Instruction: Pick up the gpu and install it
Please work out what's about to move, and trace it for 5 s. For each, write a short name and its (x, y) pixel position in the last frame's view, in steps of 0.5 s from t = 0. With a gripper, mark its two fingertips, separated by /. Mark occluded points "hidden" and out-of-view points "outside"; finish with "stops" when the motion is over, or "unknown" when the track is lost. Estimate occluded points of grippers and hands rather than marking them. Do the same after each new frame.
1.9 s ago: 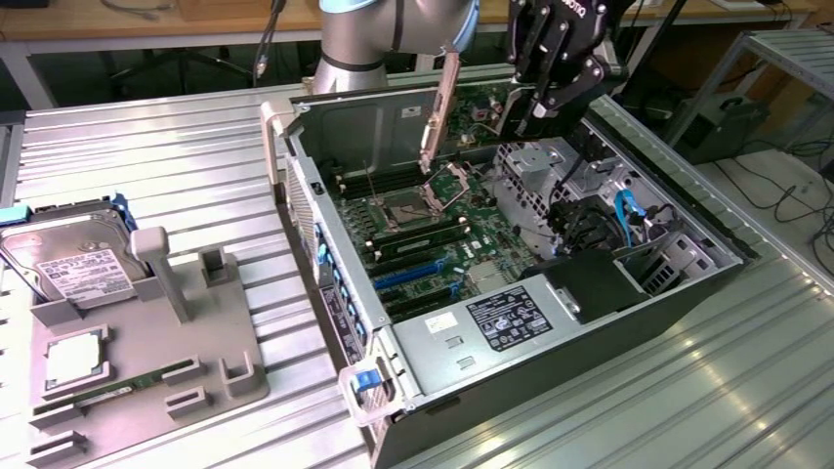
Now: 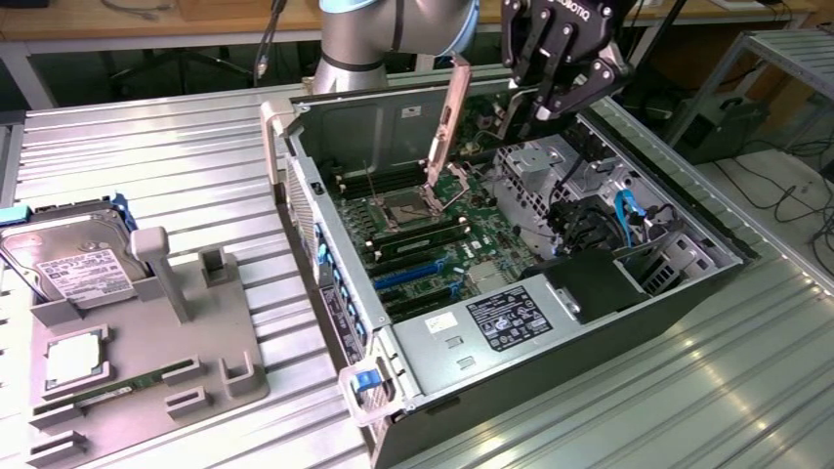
green graphics card with black fan: (509, 117) (509, 118) (509, 119) (509, 121) (508, 124) (507, 125) (507, 127) (506, 129) stops
gripper: (515, 123)/(527, 134) (514, 125)/(526, 137) (514, 127)/(526, 138) (513, 129)/(525, 140) (512, 130)/(524, 142) (512, 132)/(523, 144) (511, 134)/(523, 145) (510, 136)/(522, 147) stops

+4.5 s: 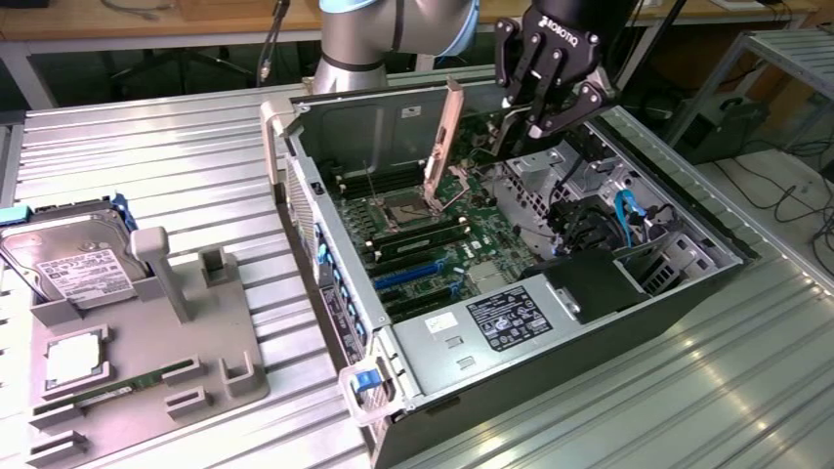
green graphics card with black fan: (506, 132) (505, 134) (503, 137) (502, 139) (501, 142) (500, 145) (500, 148) (499, 150) (497, 154) (495, 157) (493, 162)
gripper: (509, 139)/(520, 151) (508, 141)/(519, 153) (507, 145)/(518, 156) (506, 148)/(517, 159) (505, 150)/(516, 161) (503, 153)/(514, 165) (502, 156)/(513, 167) (501, 158)/(512, 170) (500, 162)/(511, 173) (498, 168)/(508, 180) (496, 172)/(505, 184)

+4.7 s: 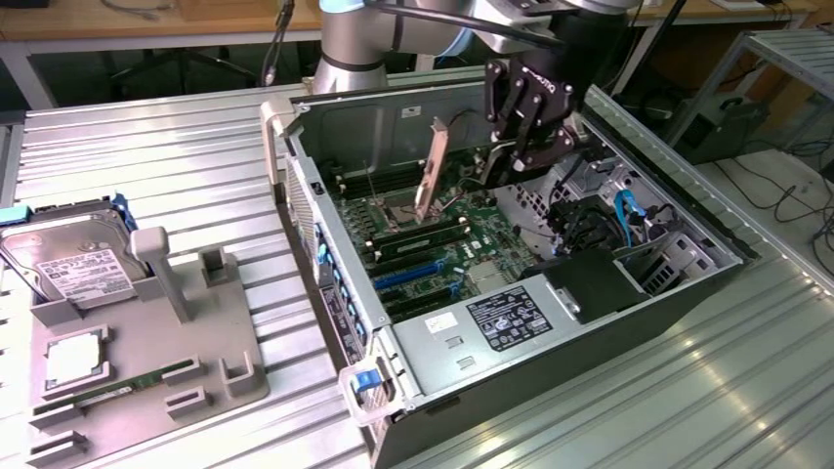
green graphics card with black fan: (494, 159) (492, 164) (489, 171) (487, 175) (485, 180) (485, 181) (485, 182) (485, 184) (485, 185) stops
gripper: (497, 170)/(507, 181) (495, 174)/(505, 185) (492, 178)/(502, 190) (489, 183)/(498, 194) (487, 186)/(496, 197) (488, 186)/(497, 198) (487, 189)/(496, 200) (487, 189)/(496, 201) (487, 191)/(496, 202) stops

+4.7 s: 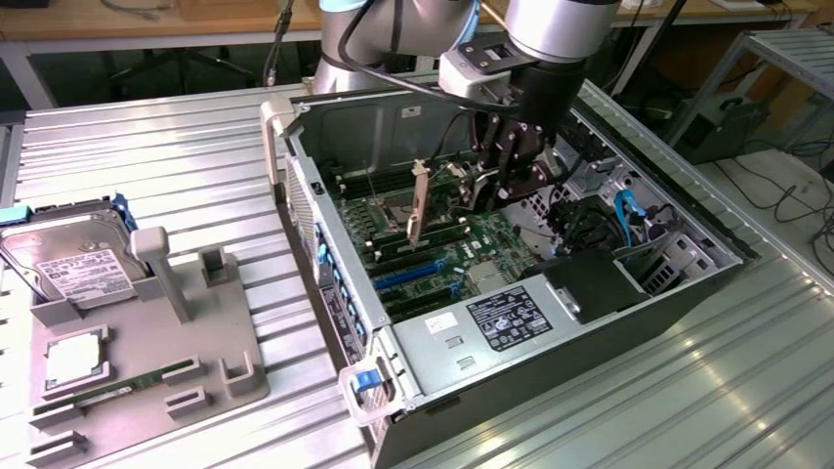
green graphics card with black fan: (485, 189) (485, 193) (483, 196) (477, 199) (472, 201) (467, 203) (458, 208) (449, 215) (444, 219) (440, 223) (436, 227)
gripper: (486, 195)/(495, 206) (487, 200)/(495, 211) (486, 204)/(495, 215) (479, 207)/(487, 218) (475, 208)/(483, 219) (467, 210)/(475, 221) (458, 215)/(466, 226) (449, 221)/(456, 232) (446, 223)/(454, 234) (445, 226)/(453, 237) (441, 230)/(448, 241)

